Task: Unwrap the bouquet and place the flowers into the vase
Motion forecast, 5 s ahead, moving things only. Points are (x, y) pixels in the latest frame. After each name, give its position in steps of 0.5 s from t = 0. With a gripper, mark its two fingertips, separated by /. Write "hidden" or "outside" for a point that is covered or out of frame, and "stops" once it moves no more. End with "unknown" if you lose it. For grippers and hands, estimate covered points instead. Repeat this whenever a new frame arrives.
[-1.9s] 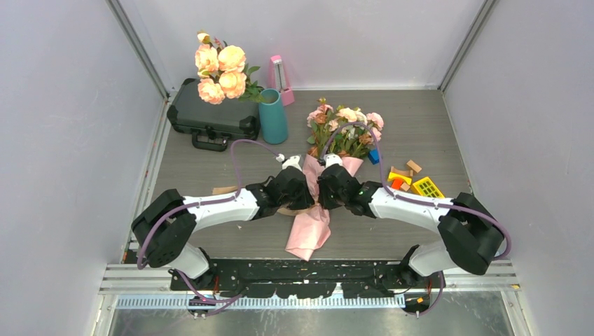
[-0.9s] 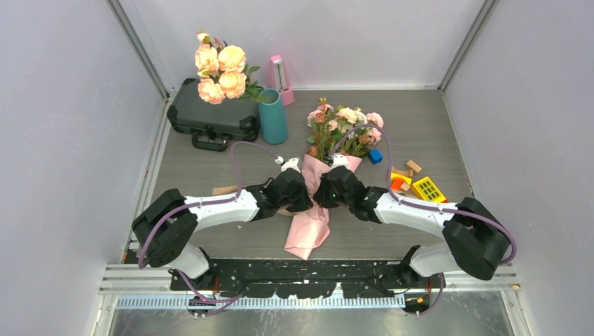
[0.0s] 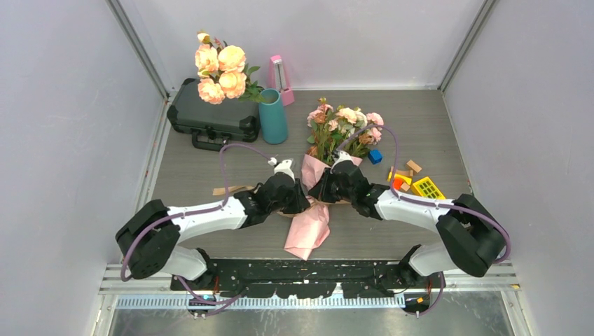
robot's left gripper: (305, 203)/(309, 203) (310, 199)/(317, 198) (313, 198)/(321, 196) (314, 197)/(320, 195) (316, 196)/(316, 195) (312, 196)/(312, 196) (312, 196)/(312, 196) (311, 196)/(312, 196) (303, 193)/(304, 193) (298, 193)/(299, 193) (294, 191)/(301, 189)
robot's right gripper: (310, 193)/(310, 193) (328, 179)/(333, 180) (338, 190)/(343, 191) (336, 195)/(341, 195) (323, 207)/(328, 206) (316, 197)/(322, 196) (316, 199)/(322, 198) (318, 200)/(319, 200) (326, 194)/(326, 194) (331, 200)/(332, 200) (321, 201)/(330, 200)

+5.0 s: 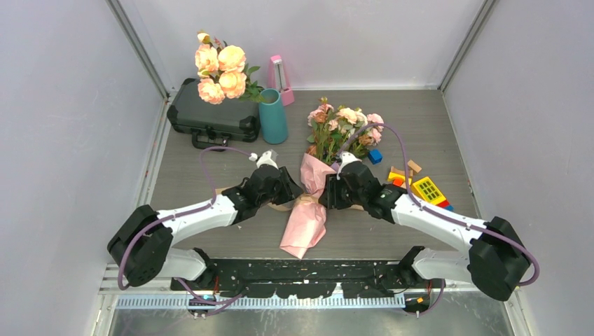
tan ribbon: (292, 200) (292, 200) (292, 200) (296, 200) (297, 200) (298, 200) (299, 200) (301, 201) (306, 201) (309, 203) (311, 204)
robot's left gripper: (294, 192)/(301, 189) (295, 199)/(303, 197) (296, 199)/(301, 197) (297, 190)/(304, 188) (296, 192)/(303, 191) (294, 194)/(302, 193) (296, 195)/(301, 194) (298, 193)/(299, 193) (289, 187)/(290, 187) (285, 191)/(290, 190) (277, 188)/(291, 185)
robot's right gripper: (319, 201)/(329, 199) (313, 202)/(323, 200) (317, 201)/(318, 201) (319, 201)/(319, 201) (319, 201)/(319, 201) (319, 201)/(319, 201) (319, 201)/(319, 201) (323, 204)/(324, 203) (331, 211)/(331, 211) (332, 215)/(336, 215) (332, 209)/(344, 209)

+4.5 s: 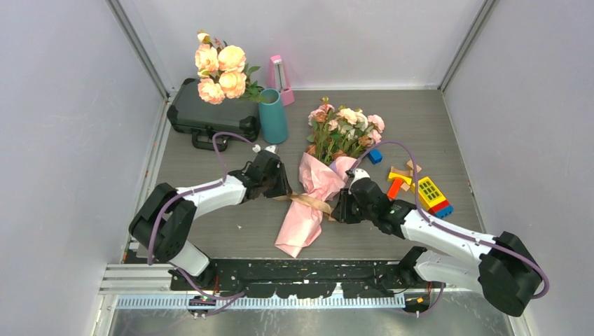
robot's left gripper: (283, 192)/(290, 190) (277, 189)/(291, 186) (287, 197)/(298, 194) (292, 201)/(302, 198) (296, 200)/(298, 199) (293, 199)/(294, 198) (282, 192)/(283, 192) (273, 190)/(273, 190) (270, 191)/(283, 186) (277, 204)/(290, 197) (288, 205)/(299, 198)
robot's right gripper: (332, 215)/(337, 215) (331, 209)/(344, 208) (325, 206)/(338, 206) (323, 207)/(335, 206) (328, 207)/(330, 206) (332, 203)/(333, 203) (344, 206)/(344, 206) (351, 207)/(351, 207) (345, 207)/(355, 208) (335, 202)/(351, 201) (327, 202)/(342, 199)

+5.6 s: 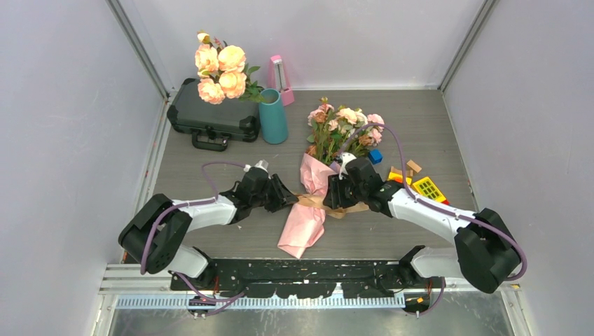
robot's left gripper: (291, 202)/(297, 198) (289, 199)/(296, 195) (288, 197)/(291, 195) (282, 197)/(289, 193) (277, 202)/(286, 197) (279, 201)/(283, 199) (273, 197)/(273, 197) (262, 195)/(265, 194) (265, 185)/(283, 185) (299, 197)/(314, 212) (307, 193)/(320, 210)
robot's right gripper: (324, 203)/(334, 200) (326, 205)/(330, 204) (330, 200)/(331, 200) (342, 195)/(343, 195) (355, 192)/(355, 192) (359, 192)/(359, 192) (374, 193)/(375, 193) (374, 200)/(377, 201) (362, 201)/(382, 206) (358, 200)/(378, 204) (357, 200)/(377, 204)

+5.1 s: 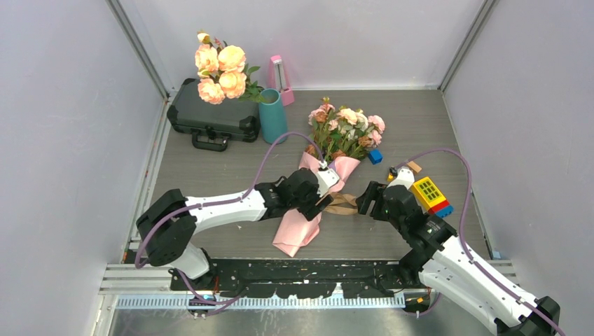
tan ribbon: (316, 201) (316, 201) (316, 201) (315, 200) (308, 197) (302, 194) (297, 196) (296, 196) (298, 196) (307, 194) (319, 195)
robot's left gripper: (308, 193)/(320, 209) (310, 196)/(317, 205) (313, 199)/(315, 201) (313, 193)/(314, 194) (277, 174)/(277, 174) (239, 175)/(240, 174) (229, 178)/(229, 178) (226, 181)/(226, 180) (226, 183)/(226, 183) (226, 181)/(226, 181) (218, 183)/(222, 179)
robot's right gripper: (357, 200)/(377, 204) (356, 201)/(376, 204) (356, 201)/(376, 204) (354, 202)/(374, 205) (332, 201)/(348, 199) (315, 194)/(329, 188) (310, 193)/(324, 183) (319, 186)/(322, 183) (341, 170)/(341, 170) (403, 161)/(403, 161) (452, 170)/(454, 171)

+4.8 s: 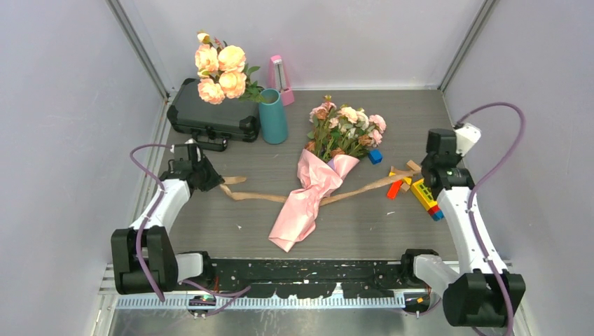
tan ribbon: (316, 192) (323, 198) (324, 198) (329, 198) stops
robot's left gripper: (222, 181)/(222, 180) (209, 188)/(228, 173) (227, 189)/(253, 183) (270, 212)/(290, 226) (309, 239)/(319, 256) (313, 235)/(320, 250) (310, 236)/(315, 246) (313, 232)/(317, 240) (310, 224)/(315, 232) (309, 228)/(313, 234) (311, 230)/(311, 231)
robot's right gripper: (439, 162)/(439, 162) (441, 164)/(460, 183) (417, 156)/(437, 174) (371, 171)/(389, 181) (370, 175)/(388, 186) (369, 176)/(387, 186) (369, 178)/(388, 188) stops

